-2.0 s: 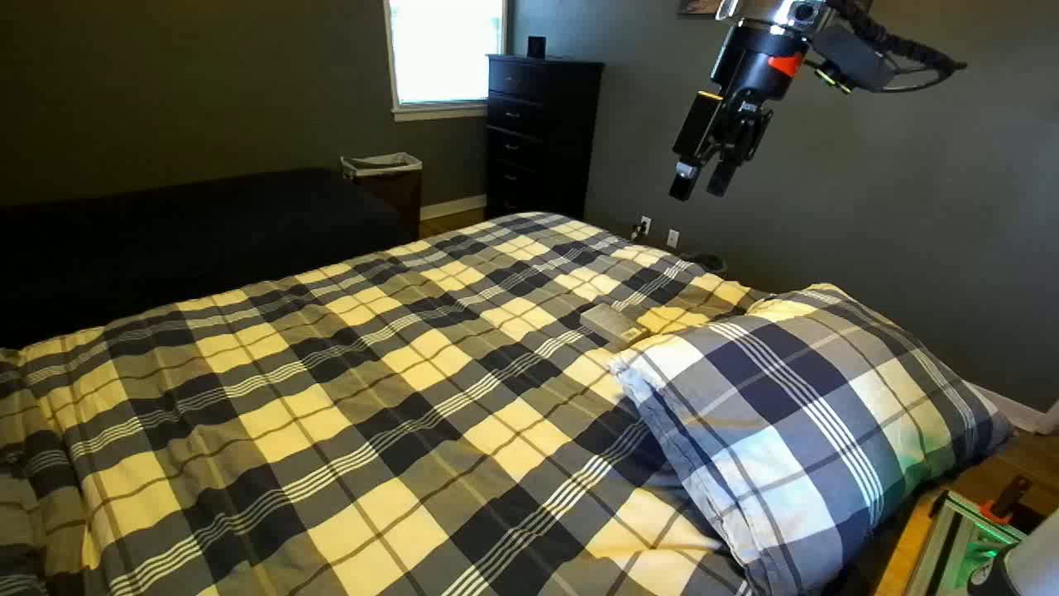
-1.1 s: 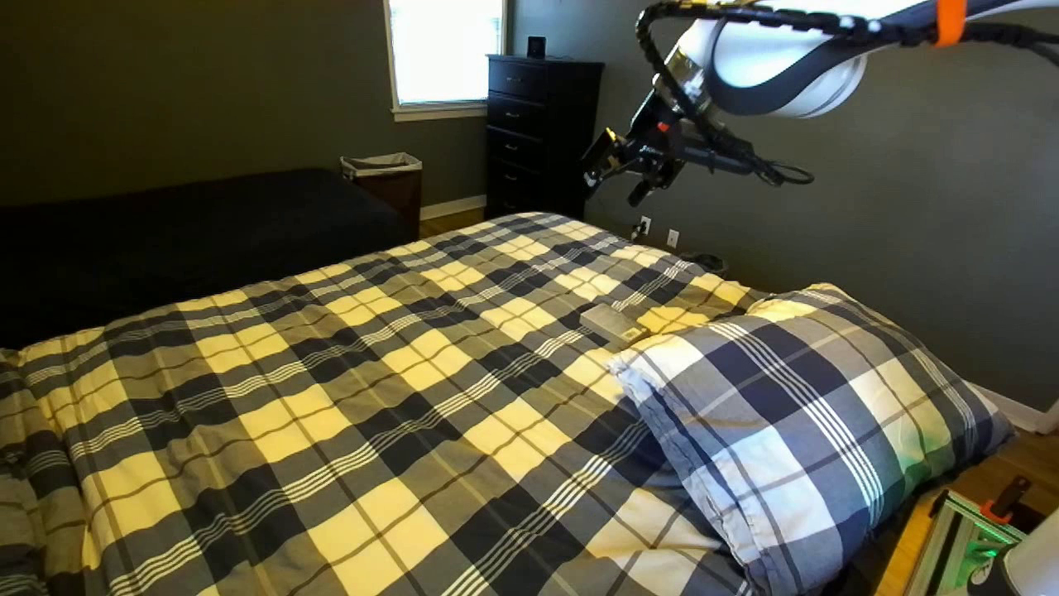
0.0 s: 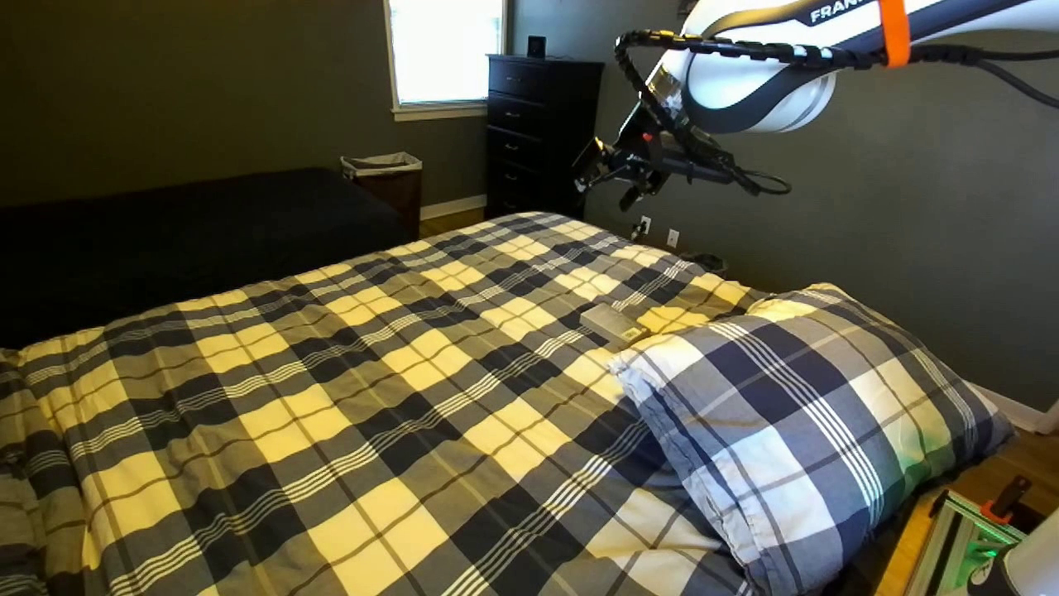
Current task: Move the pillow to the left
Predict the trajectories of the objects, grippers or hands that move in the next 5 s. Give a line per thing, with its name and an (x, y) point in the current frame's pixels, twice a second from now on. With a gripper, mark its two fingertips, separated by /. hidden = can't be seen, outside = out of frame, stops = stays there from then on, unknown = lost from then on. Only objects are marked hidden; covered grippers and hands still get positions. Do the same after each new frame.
gripper: (620, 208)/(578, 203) (672, 223)/(626, 219) (737, 283)/(687, 274) (780, 305)/(728, 296) (796, 307)/(745, 294) (848, 328)/(795, 316) (874, 314)/(820, 308) (843, 303)/(795, 298) (812, 314)/(767, 307) (791, 335)/(748, 326) (777, 346)/(749, 340)

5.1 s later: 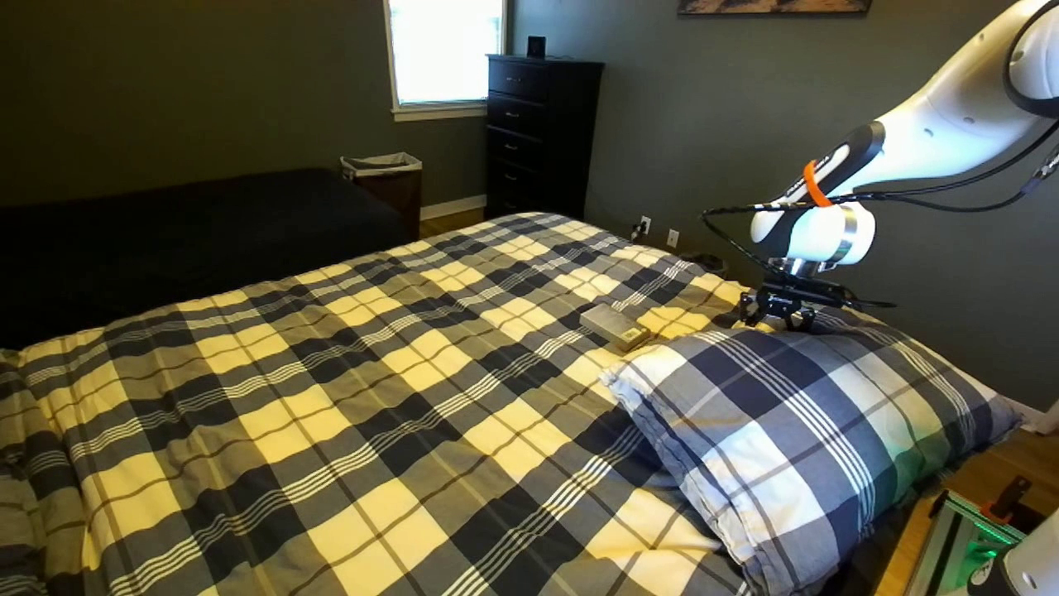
plaid pillow: (807, 434) (807, 432) (803, 426) (770, 424) (738, 429) (730, 432) (709, 435) (680, 445) (655, 455) (652, 457) (639, 461)
gripper: (775, 346)/(750, 340) (752, 341)/(750, 341) (733, 325)/(731, 324) (687, 310)/(685, 309) (638, 319)/(636, 319) (631, 323)/(629, 323) (597, 350)/(596, 350) (552, 378)/(551, 379) (524, 395)/(524, 396) (525, 397)/(525, 398) (508, 439)/(508, 440)

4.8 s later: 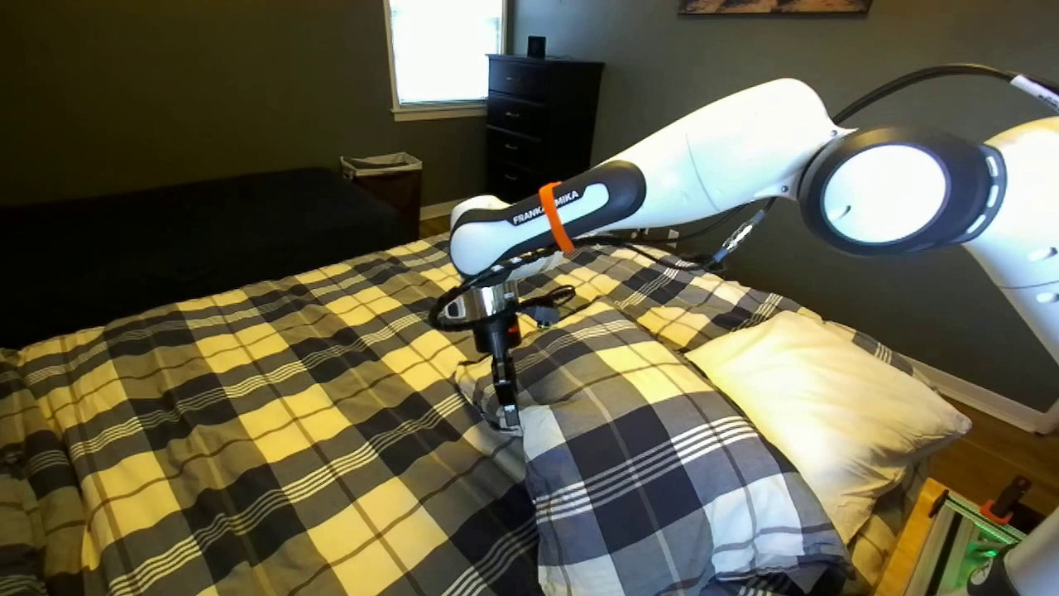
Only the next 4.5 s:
plaid pillow: (645, 460) (630, 463) (611, 462) (603, 461) stops
gripper: (516, 421)/(516, 422) (496, 449)/(496, 451) (483, 459)/(483, 460) (461, 461)/(460, 473) (449, 406)/(420, 438) (467, 403)/(415, 442) (487, 397)/(440, 440) (542, 362)/(515, 426) (527, 318)/(517, 388) (525, 313)/(516, 383)

